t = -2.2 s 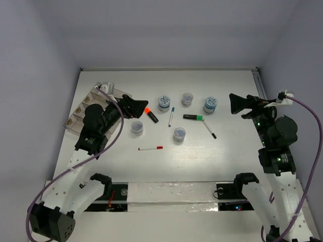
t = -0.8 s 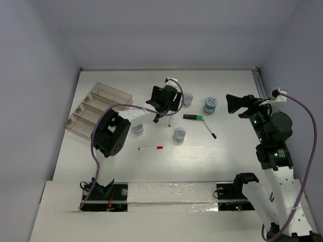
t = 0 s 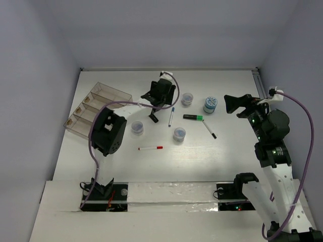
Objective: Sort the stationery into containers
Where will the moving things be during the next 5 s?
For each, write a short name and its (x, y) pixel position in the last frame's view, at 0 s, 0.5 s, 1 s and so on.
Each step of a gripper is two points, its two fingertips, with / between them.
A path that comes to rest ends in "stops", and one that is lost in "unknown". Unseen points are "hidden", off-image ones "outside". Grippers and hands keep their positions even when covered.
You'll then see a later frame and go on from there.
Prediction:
left gripper: (157, 101)/(170, 104) (100, 79)/(115, 78) (94, 86)/(107, 84) (97, 91)/(110, 89) (93, 89)/(115, 85) (149, 90)/(170, 92) (195, 92)/(215, 100) (199, 101)/(218, 109) (203, 104)/(217, 110) (200, 103)/(212, 108) (144, 97)/(157, 99)
right gripper: (225, 95)/(228, 113) (222, 97)/(226, 114) (222, 97)/(225, 114) (222, 97)/(225, 113) (222, 97)/(225, 113) (231, 97)/(232, 116) (239, 98)/(239, 119) (241, 101)/(241, 123) (237, 103)/(238, 124) (233, 104)/(236, 125) (222, 109)/(227, 127)

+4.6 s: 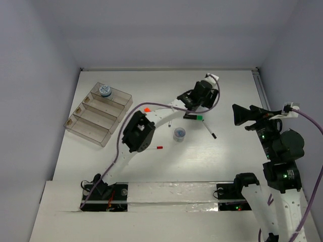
clear paper clip tub: hidden (137, 128) (137, 128) (137, 128) (137, 128) (137, 128) (137, 128) (137, 128) (137, 128) (137, 128) (128, 118)
left gripper: (199, 102)/(210, 107) (130, 96)/(143, 97) (111, 97)/(124, 96) (114, 99)/(127, 98) (110, 98)/(129, 97) (118, 83)/(127, 95) (115, 97)/(116, 119) (106, 119)/(109, 141) stops
right gripper: (233, 104)/(236, 126) (219, 110)/(225, 127) (214, 112)/(221, 128) (214, 112)/(221, 129) (214, 112)/(221, 129) (210, 113)/(219, 128) (180, 111)/(186, 127) (146, 112)/(151, 129) (131, 119)/(139, 134) (130, 121)/(137, 134) (122, 112)/(128, 124)

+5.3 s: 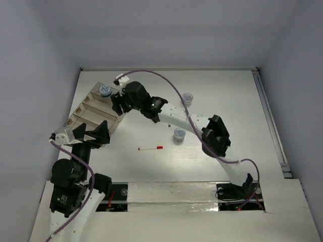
clear paper clip tub: (119, 107) (106, 102) (112, 108) (115, 111) stops
left gripper: (106, 120)/(110, 143) (107, 119)/(110, 142) (107, 119)/(110, 142) (108, 119)/(111, 141) (116, 117)/(117, 138) (148, 119)/(148, 133) (166, 135)/(187, 141) (167, 133)/(184, 138) (142, 120)/(155, 123) (85, 96)/(99, 94) (86, 100)/(98, 98)
right gripper: (114, 101)/(120, 114) (103, 98)/(110, 111) (107, 104)/(113, 115) (110, 106)/(116, 119) (120, 103)/(127, 118) (179, 101)/(179, 117) (206, 120)/(205, 133) (204, 121)/(205, 135) (200, 122)/(202, 136) (197, 124)/(202, 138) (196, 125)/(201, 139)

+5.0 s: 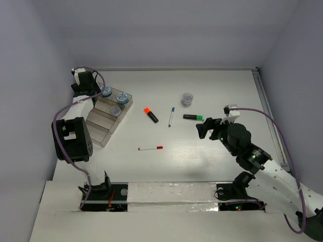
clear paper clip tub: (187, 99) (187, 99) (187, 99) (187, 99) (187, 99) hidden hidden hidden hidden hidden (104, 105)
left gripper: (86, 100)/(98, 97) (89, 103)/(102, 100) (84, 102)/(105, 96) (117, 95)/(139, 94) (179, 96)/(199, 103) (179, 98)/(198, 106) (178, 99)/(195, 106) (176, 97)/(188, 102) (134, 87)/(148, 88) (97, 102)/(111, 101) (97, 105)/(109, 104)
right gripper: (196, 125)/(201, 139) (196, 125)/(200, 139) (195, 125)/(200, 139) (200, 123)/(204, 138) (208, 120)/(212, 138) (206, 121)/(210, 138) (204, 121)/(208, 138) (201, 122)/(206, 138) stops

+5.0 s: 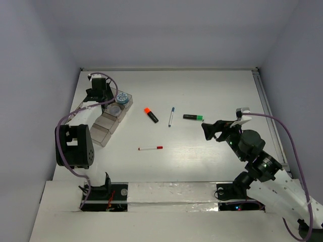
red-capped white marker: (150, 148) (150, 148) (150, 148) (150, 148) (150, 148) (151, 146) (138, 142) (102, 119) (98, 119) (99, 119) (105, 122)
left gripper: (97, 105)/(110, 104) (96, 105)/(112, 103) (97, 101)/(116, 102) (123, 98)/(121, 120) (120, 118)/(116, 143) (119, 120)/(116, 146) (118, 120)/(116, 145) (114, 118)/(115, 140) stops
right gripper: (201, 124)/(207, 140) (200, 125)/(206, 140) (195, 128)/(202, 142) (174, 139)/(184, 149) (149, 143)/(160, 157) (150, 143)/(153, 148) (137, 140)/(139, 144) (103, 118)/(104, 122) (99, 117)/(101, 122) (105, 115)/(108, 122) (123, 111)/(130, 124)

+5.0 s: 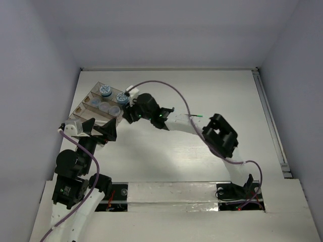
blue-capped white marker: (171, 117) (171, 117) (172, 116) (152, 112) (103, 114) (103, 115) (104, 123) stops
black-capped white marker: hidden (209, 129) (209, 129) (209, 129) hidden (209, 129) (209, 129) (209, 129) (209, 129) (198, 127) (178, 123)
left gripper: (116, 118)/(116, 141) (117, 118)/(117, 142) (118, 119)/(117, 142) (118, 119)/(117, 142) (118, 119)/(117, 142) (118, 119)/(117, 142) (117, 119)/(116, 143) (117, 121)/(115, 145) stops
right gripper: (123, 111)/(130, 124) (164, 114)/(174, 115) (170, 117)/(174, 116) (151, 113)/(154, 113) (103, 112)/(102, 116) (101, 111)/(102, 116) (127, 110)/(133, 118) (171, 115)/(180, 121) (204, 130)/(213, 129) (197, 128)/(201, 127) (177, 124)/(181, 125)

